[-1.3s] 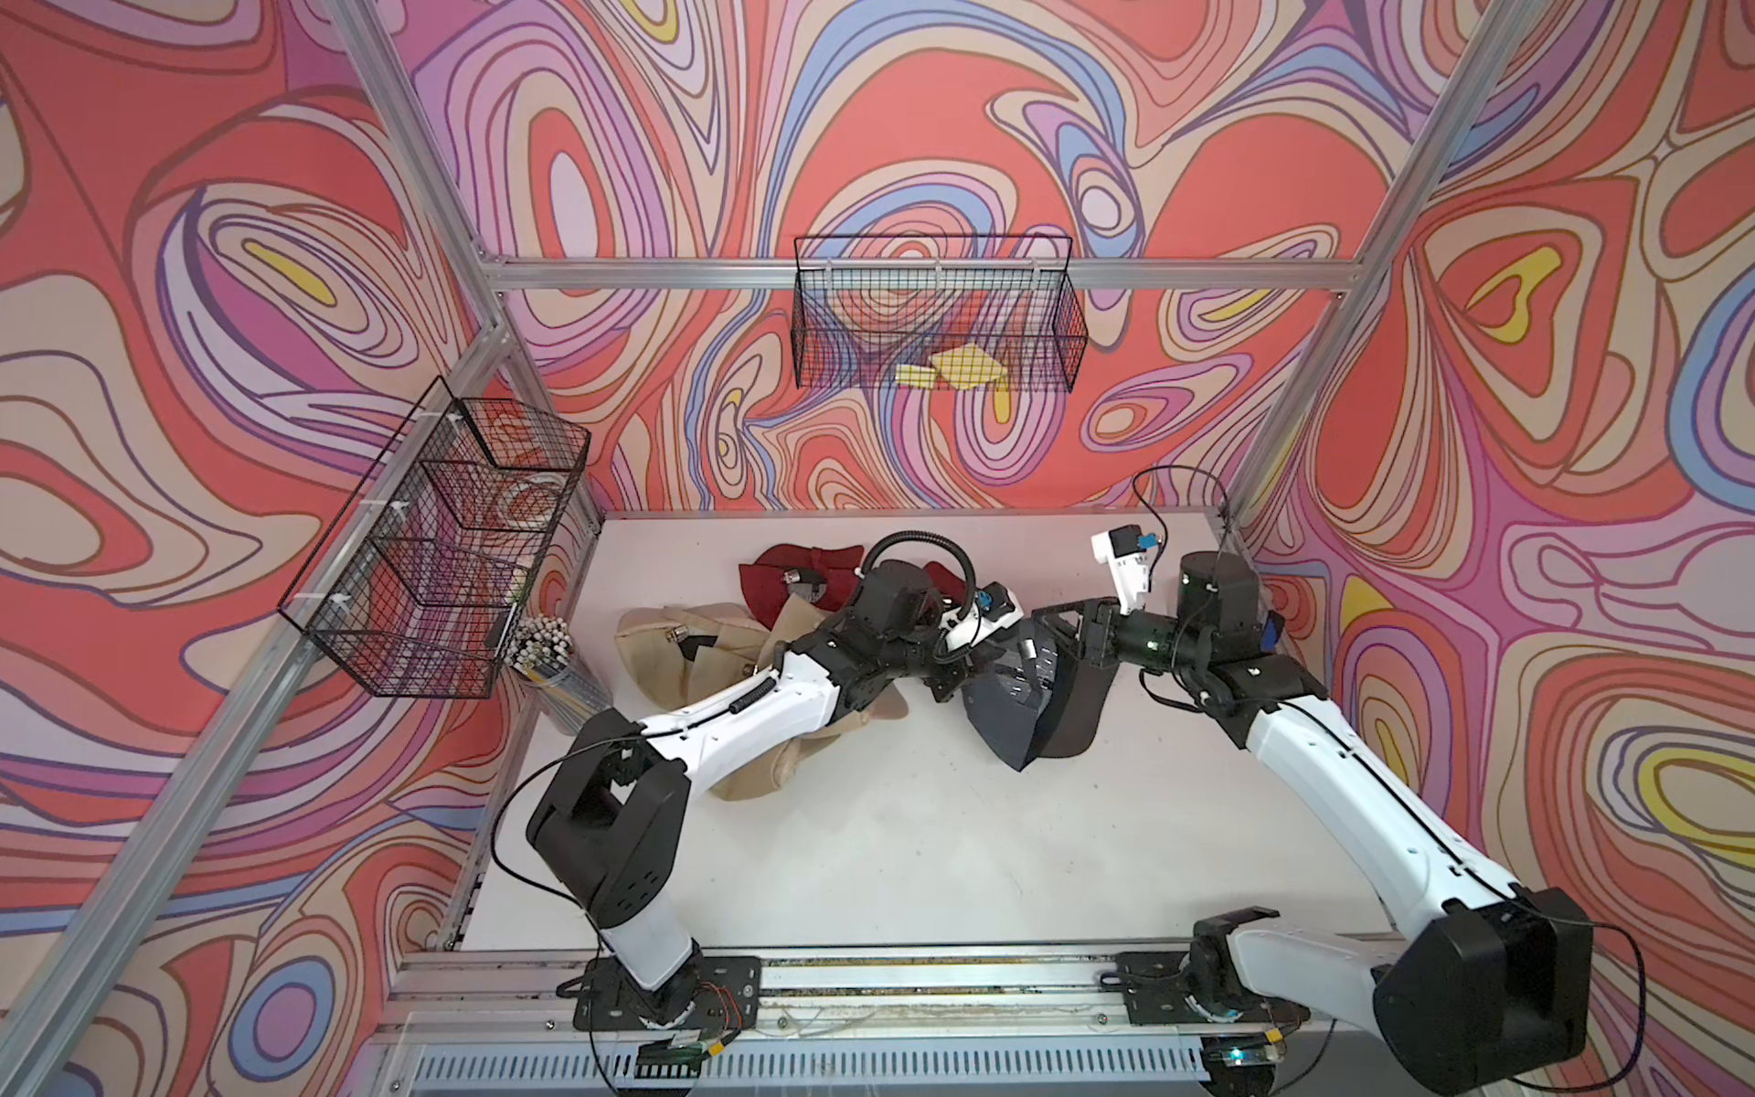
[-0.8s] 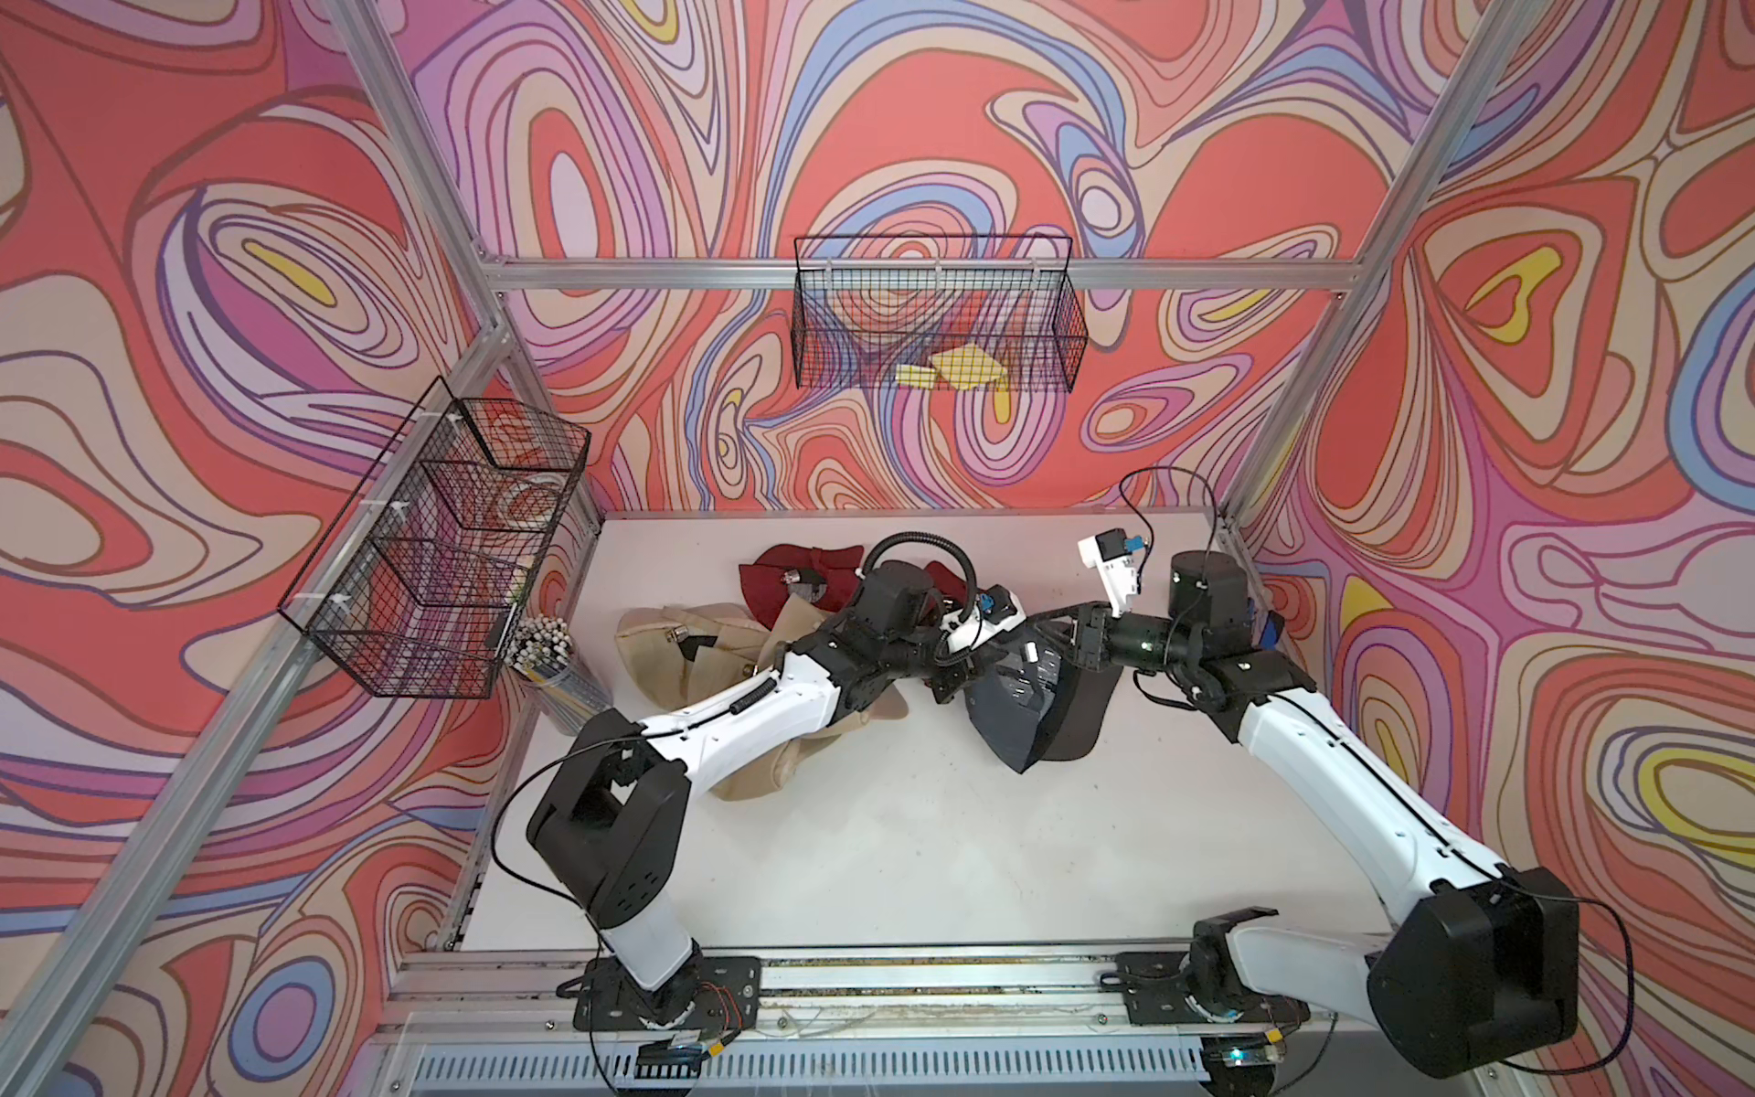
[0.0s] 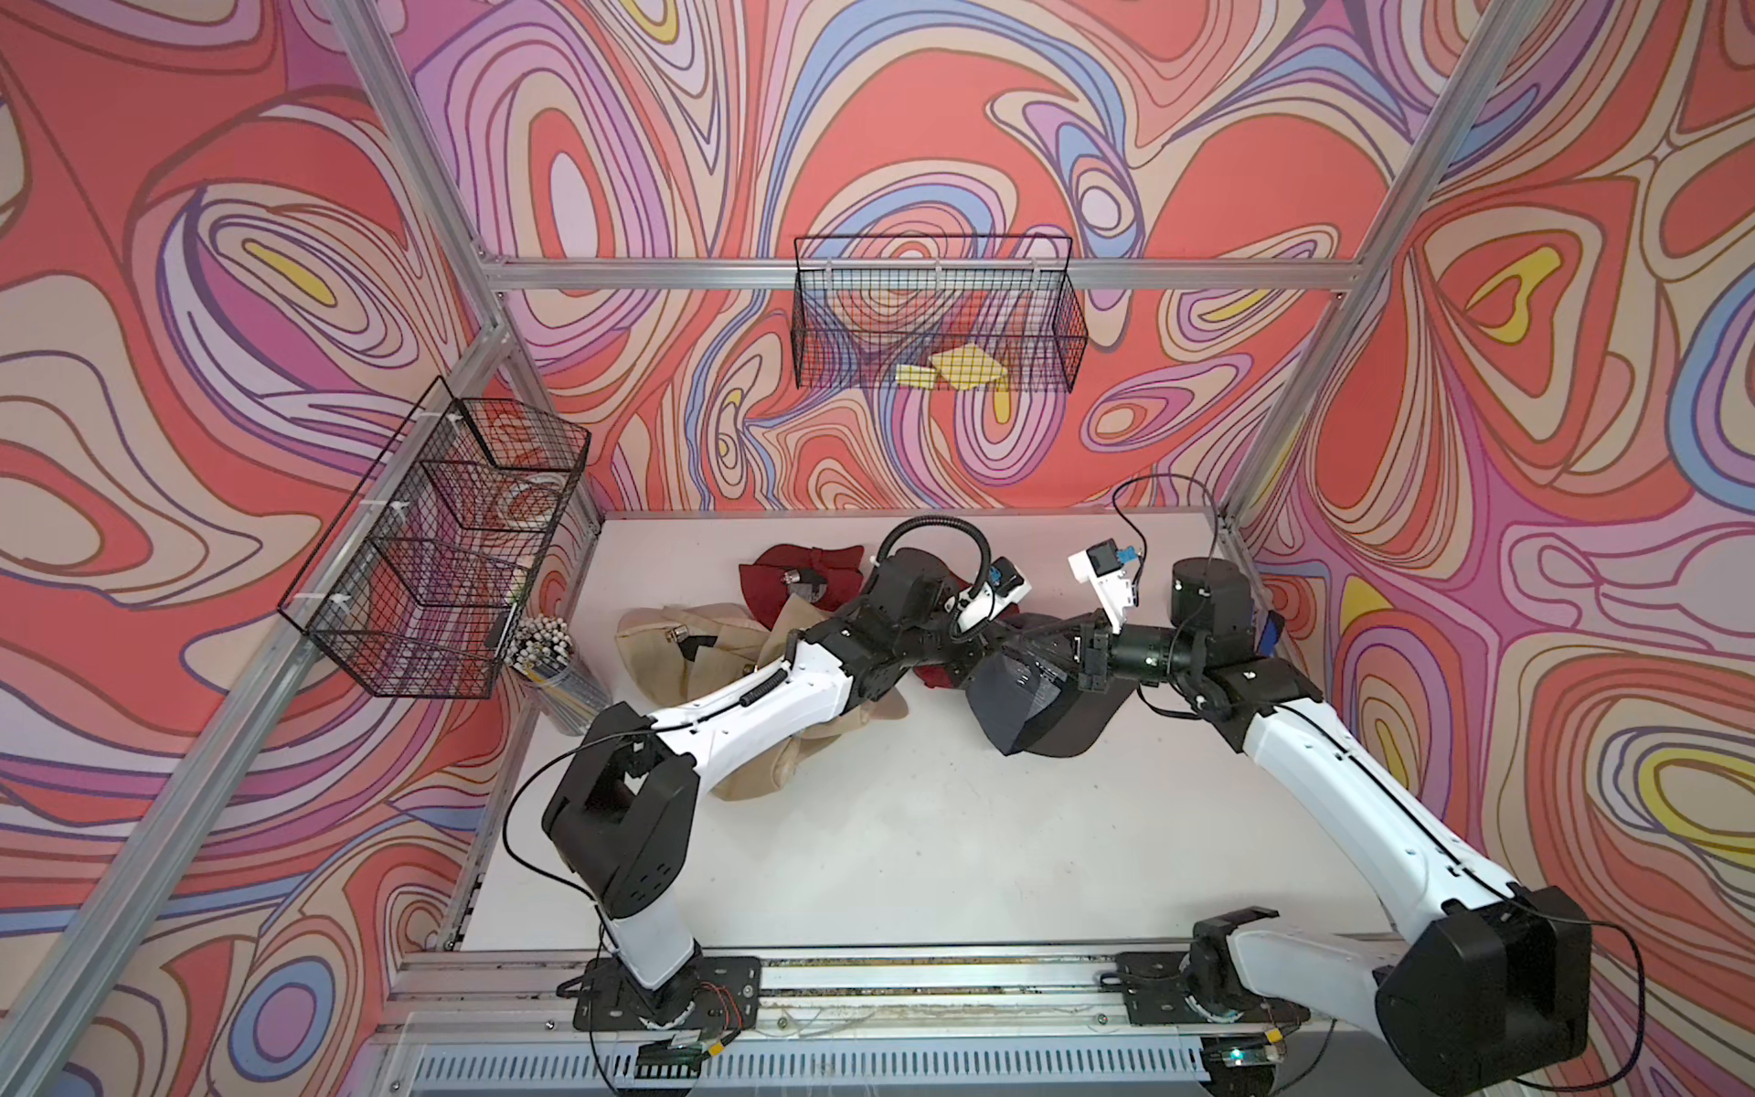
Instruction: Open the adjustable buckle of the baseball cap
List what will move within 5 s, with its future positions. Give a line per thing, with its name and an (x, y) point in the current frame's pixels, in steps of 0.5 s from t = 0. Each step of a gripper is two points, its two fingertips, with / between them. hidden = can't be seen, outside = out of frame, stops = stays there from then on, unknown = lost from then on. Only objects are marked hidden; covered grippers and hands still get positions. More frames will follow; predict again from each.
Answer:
dark grey baseball cap: (1045, 686) (1043, 688) (1041, 690) (1039, 693) (1037, 701) (1035, 708) (1031, 716) (1022, 725) (1013, 732) stops
robot's left gripper: (1009, 631)/(1010, 632) (1006, 629)/(1007, 631) (1004, 628)/(1005, 630) (1012, 637)/(1013, 638) (1009, 639)/(1014, 646) (991, 631)/(1014, 678) (999, 627)/(1013, 675) (1001, 636)/(1011, 675) (1001, 637)/(1012, 677) (1005, 645)/(1011, 668) (1004, 646)/(1006, 652)
robot's right gripper: (1021, 640)/(1021, 639) (1020, 653)/(1030, 646) (1052, 633)/(1075, 629) (1033, 648)/(1046, 643) (1031, 649)/(1032, 649) (1031, 649)/(1032, 648) (1019, 663)/(1020, 662) (1012, 675)/(1012, 674) stops

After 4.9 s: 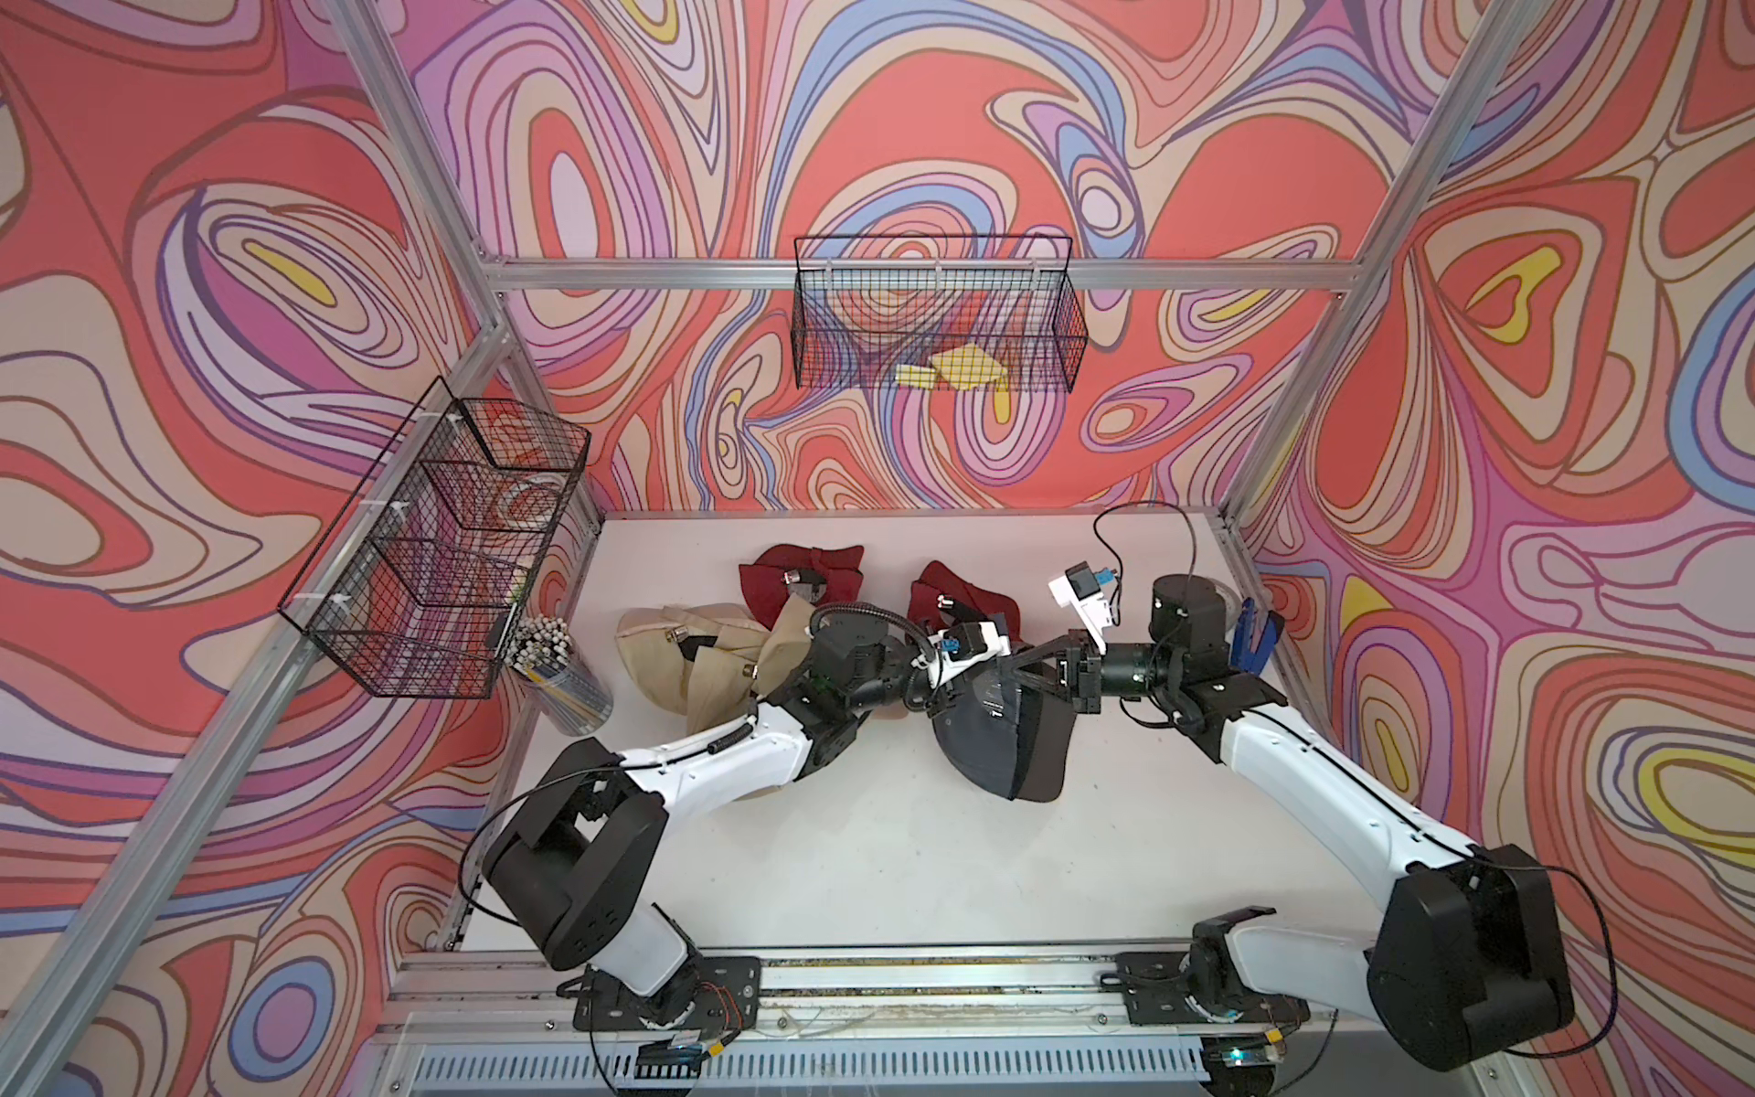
dark grey baseball cap: (1004, 730) (1000, 720) (988, 697) (1000, 675) (1036, 677) (1072, 679) (1089, 680) stops
robot's left gripper: (1004, 646)/(1008, 659) (1003, 638)/(1004, 641) (1002, 594)/(1004, 597) (1014, 602)/(1016, 604) (1073, 606)/(1075, 608) (1055, 589)/(1079, 623) (867, 556)/(909, 584) (739, 629)/(799, 649) (685, 684)/(754, 690) (681, 689)/(749, 693) (670, 677)/(735, 676)
robot's right gripper: (1002, 669)/(1002, 668) (1002, 671)/(1002, 670) (1008, 678)/(1008, 678) (1040, 642)/(1065, 638) (1084, 611)/(1120, 616) (1084, 605)/(1127, 614) (1074, 594)/(1120, 599) (1070, 614)/(1118, 615) (1103, 647)/(1161, 651) stops

